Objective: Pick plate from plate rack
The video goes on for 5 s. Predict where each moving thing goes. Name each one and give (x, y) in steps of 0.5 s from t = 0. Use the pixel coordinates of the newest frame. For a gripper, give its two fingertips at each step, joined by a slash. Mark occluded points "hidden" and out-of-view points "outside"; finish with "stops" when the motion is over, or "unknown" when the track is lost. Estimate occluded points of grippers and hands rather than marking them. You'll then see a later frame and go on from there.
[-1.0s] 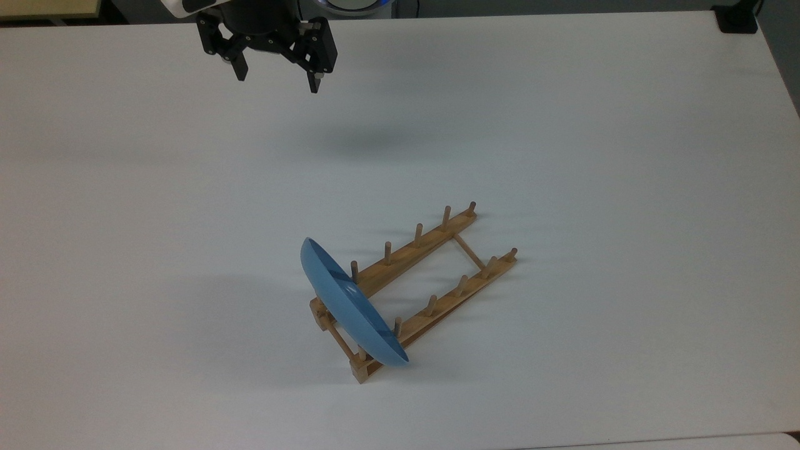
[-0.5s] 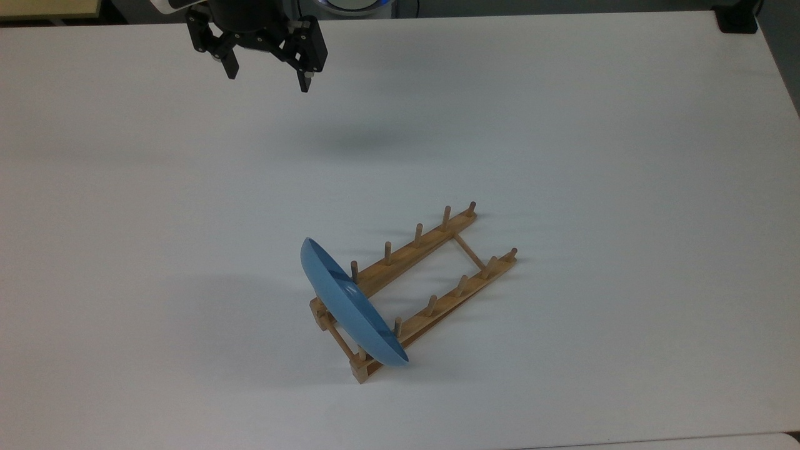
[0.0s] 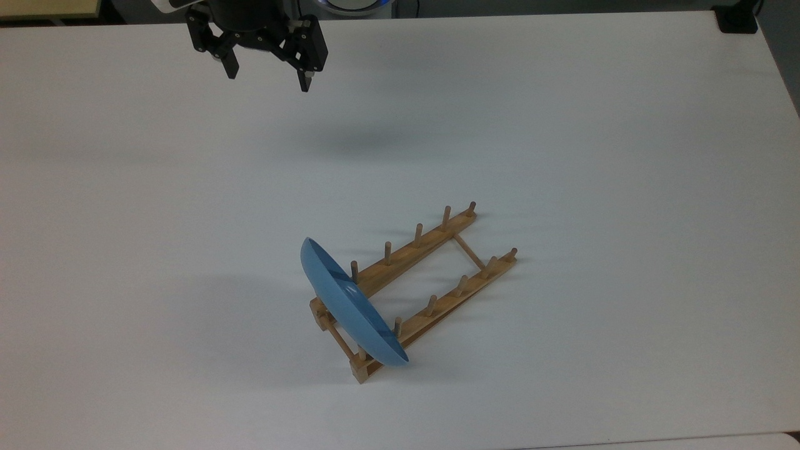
blue plate: (352, 302) (352, 302) (352, 302) (352, 302) (352, 302) (352, 302) (352, 302) (352, 302) (358, 309) (360, 304) (322, 267)
gripper: (238, 75)/(304, 86) (238, 75)/(304, 86) (263, 95)/(336, 101) (285, 120)/(368, 129) (295, 208)/(367, 215) (283, 247)/(341, 253) (285, 265)/(331, 270) (295, 275)/(318, 278) (310, 276)/(316, 277) (305, 268)/(311, 269) (253, 210)/(260, 212)

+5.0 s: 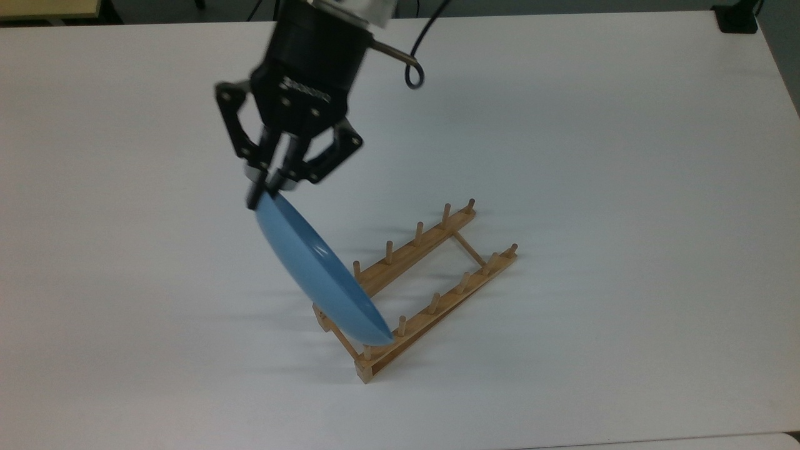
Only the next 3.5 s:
blue plate: (321, 266) (284, 220) (284, 194) (307, 184) (318, 201) (322, 213) stops
gripper: (251, 209)/(259, 211) (201, 167)/(208, 169) (217, 151)/(222, 152) (247, 167)/(251, 167) (262, 188)/(266, 188) (266, 200)/(272, 200) (246, 199)/(285, 199) (241, 150)/(301, 151)

